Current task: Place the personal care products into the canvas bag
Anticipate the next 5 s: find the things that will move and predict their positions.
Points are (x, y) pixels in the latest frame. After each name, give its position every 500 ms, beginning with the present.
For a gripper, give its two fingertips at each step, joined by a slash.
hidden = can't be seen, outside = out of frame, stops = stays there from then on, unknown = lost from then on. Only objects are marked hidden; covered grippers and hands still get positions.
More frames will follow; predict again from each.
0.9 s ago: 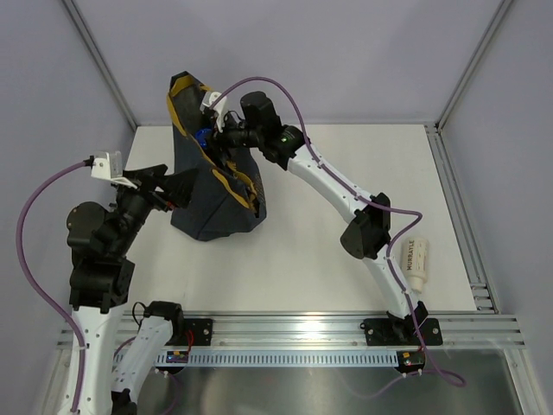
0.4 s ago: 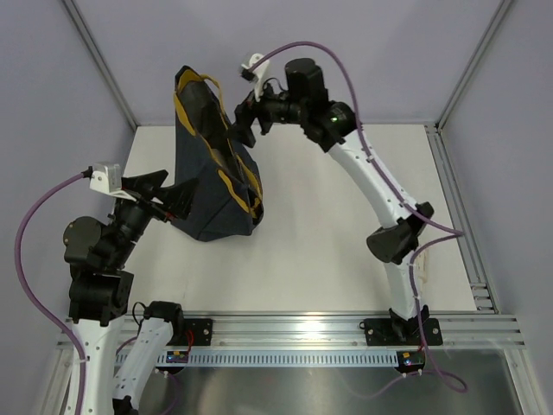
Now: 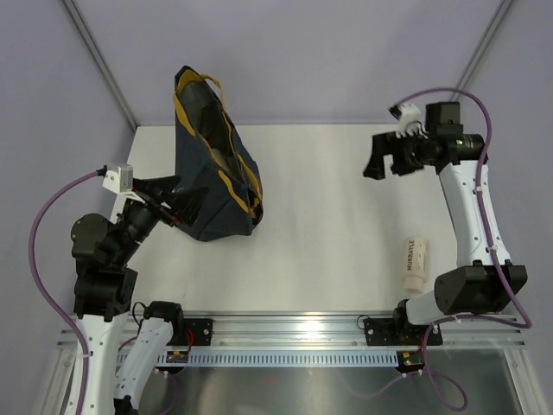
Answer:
white MURRAYLE bottle: (416, 264) (416, 264) (416, 264) (407, 254) (386, 202) (376, 203) (368, 206) (359, 206) (353, 206) (345, 204) (307, 184)
robot's left gripper: (180, 176)/(207, 185) (195, 185)/(218, 193) (205, 176)/(226, 183) (244, 167)/(262, 182) (313, 172)/(335, 190) (344, 193)/(361, 215) (355, 198)/(365, 225) (354, 187)/(367, 212) (350, 193)/(363, 215) (344, 196)/(355, 212) (317, 173)/(333, 187)
robot's right gripper: (364, 173)/(389, 166) (406, 238)/(436, 244) (401, 247)/(426, 253) (396, 236)/(417, 243) (388, 190)/(404, 199) (381, 193)/(393, 203) (377, 195)/(386, 201) (367, 199)/(375, 202) (360, 196)/(366, 196) (357, 193)/(365, 192) (382, 168)/(394, 161)

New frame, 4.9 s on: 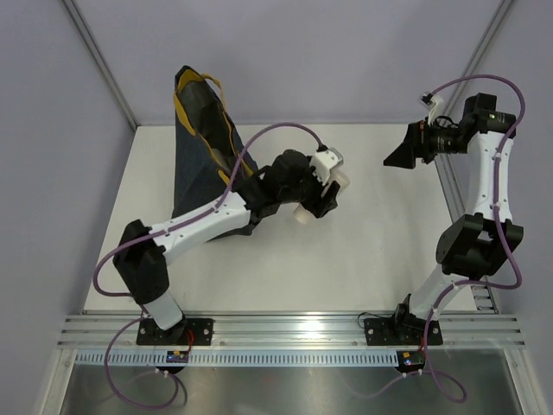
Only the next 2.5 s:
white MURRAYLE bottle: (321, 197) (206, 90) (203, 109) (201, 118) (230, 156) (229, 158)
robot's left gripper: (321, 187)/(335, 203) (199, 87)/(221, 80) (194, 109)/(216, 102) (190, 117)/(215, 108) (188, 104)/(216, 91) (180, 129)/(211, 137)
robot's right gripper: (383, 163)/(396, 155) (374, 188)/(386, 187) (374, 191)/(386, 190) (374, 191)/(386, 190) (375, 192)/(390, 191) (420, 148)/(456, 147)

